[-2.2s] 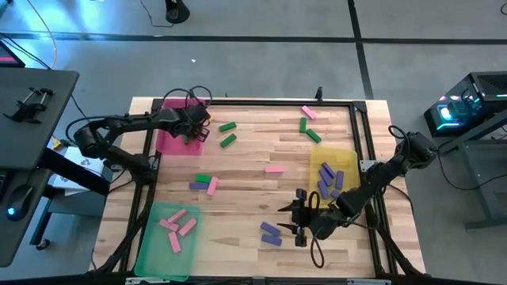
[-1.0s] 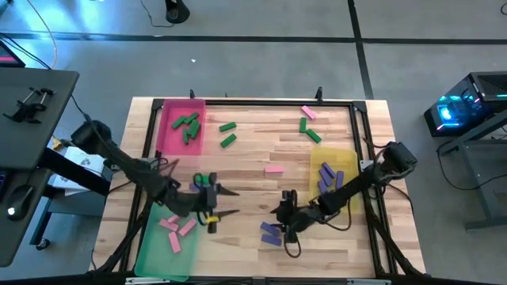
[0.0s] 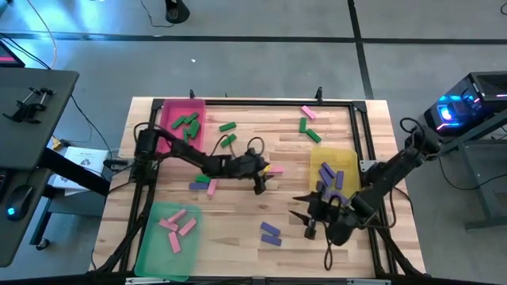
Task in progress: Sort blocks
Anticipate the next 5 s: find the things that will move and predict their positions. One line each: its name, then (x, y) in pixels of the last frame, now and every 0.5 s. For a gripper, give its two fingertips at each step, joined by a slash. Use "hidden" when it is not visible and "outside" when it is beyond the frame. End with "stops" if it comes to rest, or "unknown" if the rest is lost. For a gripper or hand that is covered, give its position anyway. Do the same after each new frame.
pink block: (274, 169) (271, 172) (269, 175) hidden hidden hidden hidden (172, 232) stops
pink block: (212, 186) (212, 186) (212, 186) (212, 186) (212, 186) (212, 186) (212, 186) (212, 186) (222, 186) (233, 187) (238, 187)
purple block: (199, 186) (199, 186) (199, 186) (199, 186) (199, 186) (199, 186) (199, 186) (199, 186) (209, 186) (221, 185) hidden
green block: (204, 178) (204, 178) (204, 178) (204, 178) (204, 178) (204, 178) (204, 178) hidden hidden (227, 176) (228, 176)
robot's left gripper: (271, 166)/(274, 176) (268, 169)/(270, 176) (264, 185)/(264, 189) (201, 227)/(202, 231) (166, 239)/(168, 243) (165, 224)/(172, 233) (197, 196)/(203, 208) (202, 172)/(208, 182) (188, 172)/(192, 182) (208, 175)/(211, 184) (235, 173)/(239, 182)

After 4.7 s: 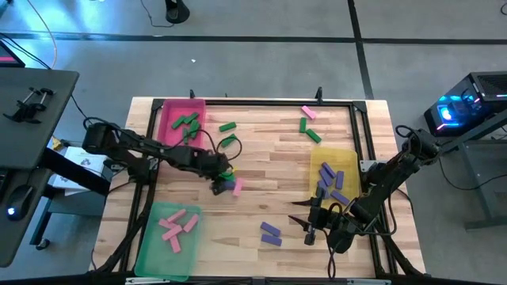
purple block: (226, 185) hidden hidden hidden (235, 192) (246, 206) (250, 212) (256, 212) (265, 212) hidden hidden
robot's left gripper: (222, 171)/(226, 181) (229, 174)/(231, 184) (220, 180)/(221, 190) (222, 187)/(223, 195) (223, 187)/(224, 191) (247, 209)/(247, 214) (250, 210)/(250, 214) (250, 207)/(250, 214) (253, 207)/(254, 219) (261, 204)/(262, 215) (261, 205)/(262, 216)
robot's right gripper: (289, 215)/(292, 203) (289, 215)/(292, 204) (289, 215)/(292, 204) (289, 215)/(292, 204) (288, 215)/(291, 204) (261, 224)/(263, 212) (252, 220)/(253, 207) (251, 215)/(251, 210) (281, 204)/(282, 199) (334, 180)/(337, 178) (335, 183)/(340, 178)

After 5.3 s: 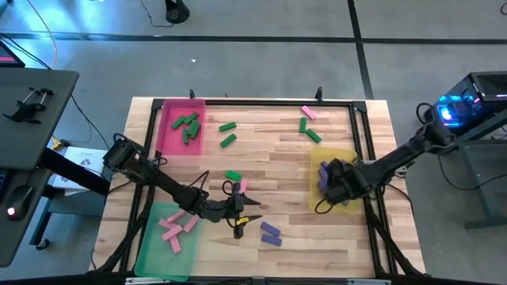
pink block: (242, 188) (242, 188) (242, 188) (245, 186) (245, 191) (248, 191) (250, 192) hidden hidden hidden (170, 264)
robot's left gripper: (261, 204)/(262, 215) (247, 190)/(252, 198) (240, 191)/(246, 198) (243, 187)/(248, 193) (243, 194)/(249, 202) (241, 191)/(247, 197) (239, 198)/(241, 201) (209, 227)/(209, 231) (161, 230)/(163, 233) (168, 242)/(170, 245) (169, 226)/(172, 229)
robot's right gripper: (333, 177)/(341, 171) (298, 189)/(304, 179) (291, 203)/(295, 193) stops

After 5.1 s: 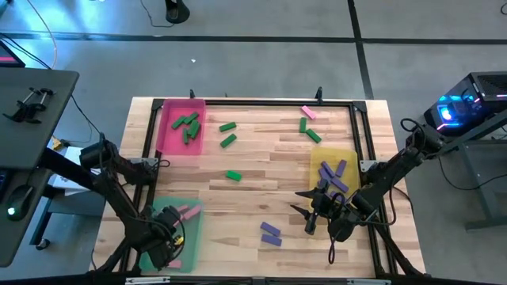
purple block: (270, 229) (270, 229) (270, 229) (272, 220) (274, 212) (290, 200) (308, 188) (326, 177) stops
robot's left gripper: (168, 224)/(170, 227) (176, 219)/(183, 229) (214, 203)/(219, 217) (230, 191)/(238, 204) (234, 194)/(241, 207) (235, 192)/(243, 204) (234, 192)/(242, 204) (234, 191)/(242, 204) (235, 190)/(243, 202) (236, 193)/(243, 205) (243, 183)/(245, 196)
robot's right gripper: (291, 204)/(295, 194) (290, 206)/(294, 195) (275, 233)/(274, 221) (270, 226)/(270, 215) (271, 211)/(275, 201) (274, 211)/(276, 204) (290, 197)/(292, 193) (325, 181)/(328, 179) (324, 177)/(327, 175) (320, 176)/(327, 171) (303, 187)/(306, 178)

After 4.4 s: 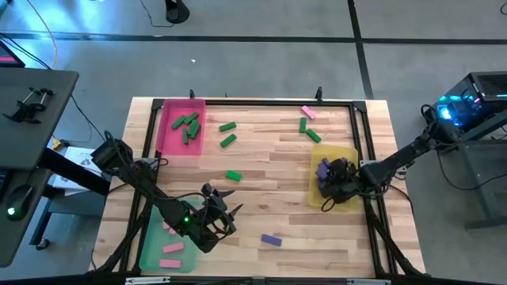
green block: (234, 176) (234, 176) hidden (234, 176) (235, 177) hidden hidden hidden hidden hidden (178, 141)
robot's left gripper: (235, 191)/(243, 203) (241, 188)/(245, 200) (244, 173)/(242, 185) (236, 172)/(237, 182) (239, 174)/(240, 179) (197, 133)/(202, 136) (176, 138)/(180, 140) (174, 135)/(182, 138) (178, 134)/(187, 138) (217, 135)/(223, 143) (227, 140)/(235, 146)
robot's right gripper: (321, 178)/(327, 173) (305, 180)/(310, 172) (297, 203)/(300, 194) (295, 206)/(298, 196) (295, 206)/(298, 197) (295, 207)/(297, 197) (295, 207)/(297, 197) (295, 207)/(297, 197) (294, 207)/(297, 197) (290, 212)/(293, 203) (289, 212)/(292, 202)

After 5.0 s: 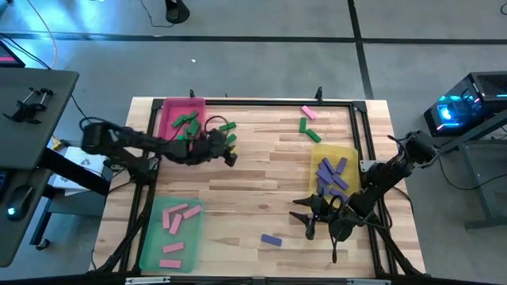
green block: (228, 140) hidden hidden hidden hidden hidden hidden (166, 132) hidden (166, 132) (166, 132)
robot's left gripper: (227, 140)/(235, 146) (228, 139)/(235, 144) (234, 145)/(241, 151) (232, 149)/(238, 154) (231, 144)/(233, 146) (183, 124)/(187, 125) (172, 122)/(176, 124) (170, 118)/(178, 121) (213, 120)/(220, 126) (241, 153)/(245, 163) (241, 168)/(247, 178)
robot's right gripper: (289, 212)/(292, 202) (289, 212)/(292, 202) (289, 212)/(292, 202) (289, 212)/(292, 202) (289, 212)/(292, 202) (289, 210)/(292, 201) (288, 210)/(291, 200) (288, 210)/(291, 200) (289, 205)/(293, 196) (291, 161)/(298, 153) (306, 136)/(312, 130)

